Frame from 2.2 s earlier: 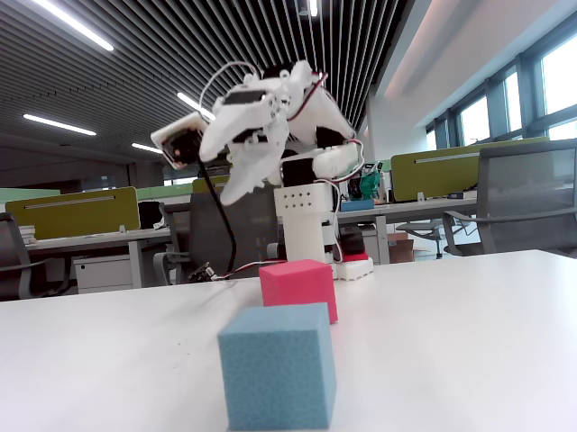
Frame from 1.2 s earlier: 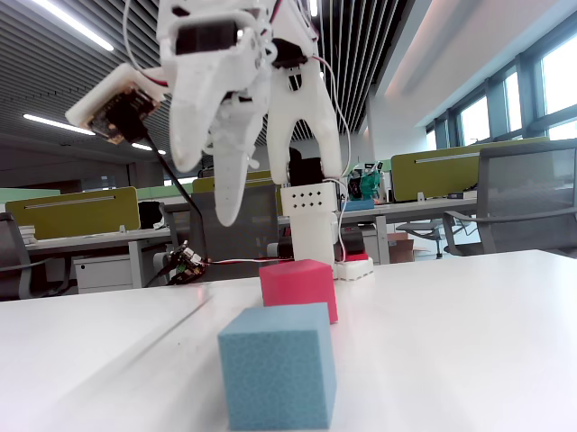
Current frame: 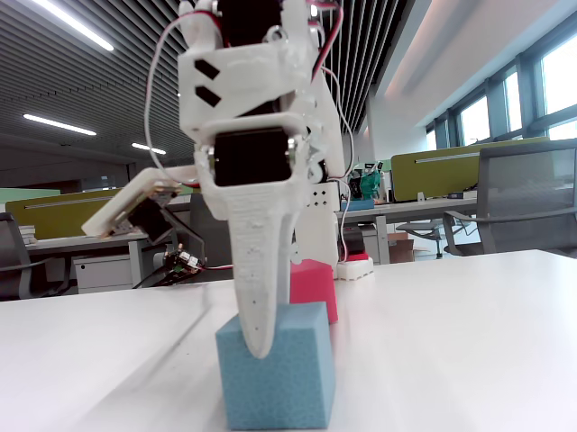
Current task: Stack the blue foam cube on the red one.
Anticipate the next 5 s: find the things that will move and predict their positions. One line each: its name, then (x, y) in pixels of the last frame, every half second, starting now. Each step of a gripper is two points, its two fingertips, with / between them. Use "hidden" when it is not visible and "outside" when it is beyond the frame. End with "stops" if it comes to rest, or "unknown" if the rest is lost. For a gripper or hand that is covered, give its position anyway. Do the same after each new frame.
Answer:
blue foam cube: (277, 364) (263, 268) (252, 153) (279, 173) (289, 205) (282, 232) (279, 242) stops
white robot gripper: (260, 356)/(276, 334) (244, 251)/(265, 248) (232, 126)/(257, 144) (264, 153)/(281, 164) (277, 190)/(290, 195) (268, 219)/(283, 220) (264, 224)/(280, 229) (261, 217)/(279, 230) (269, 155)/(282, 185) (278, 113)/(285, 159) (285, 146)/(291, 180)

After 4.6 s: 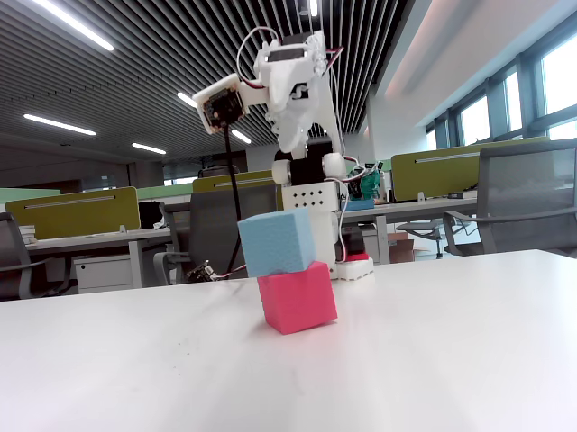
white robot gripper: (279, 107)/(287, 151) (288, 159)/(293, 190) (310, 191)/(309, 219) (326, 217)/(321, 242) (321, 219)/(317, 243) (320, 220)/(316, 244) (318, 222)/(315, 244) (318, 219)/(315, 244) (318, 214)/(316, 243) (318, 210)/(316, 243) (324, 204)/(319, 241)

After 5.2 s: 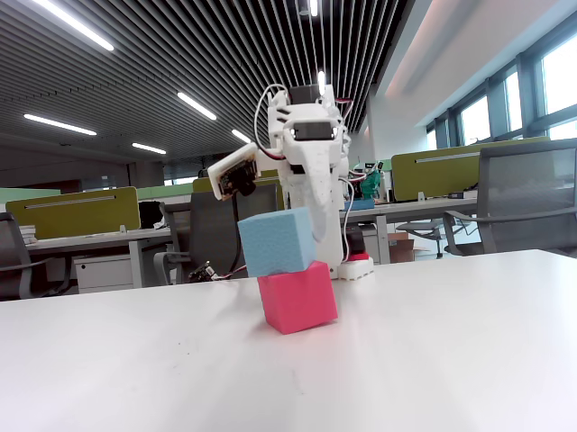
white robot gripper: (323, 203)/(319, 240) (323, 203)/(319, 240) (323, 201)/(319, 240) (323, 198)/(319, 239) (323, 198)/(319, 239) (322, 192)/(318, 239) (316, 195)/(313, 239) (308, 196)/(308, 239) (301, 196)/(303, 239) stops

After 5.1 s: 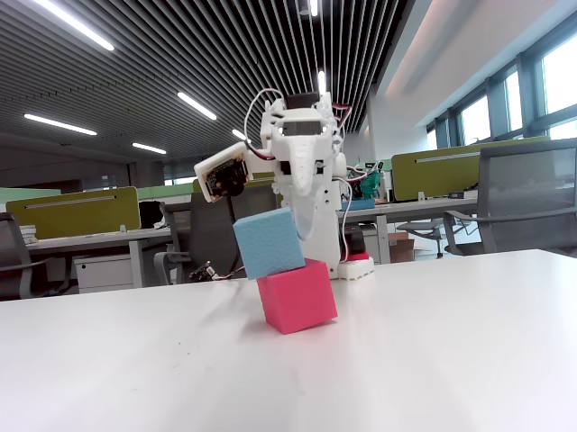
white robot gripper: (303, 193)/(305, 238) (306, 194)/(307, 238) (317, 194)/(313, 238) (319, 189)/(315, 235) (320, 190)/(315, 236) (321, 197)/(318, 243) (323, 214)/(318, 253) stops

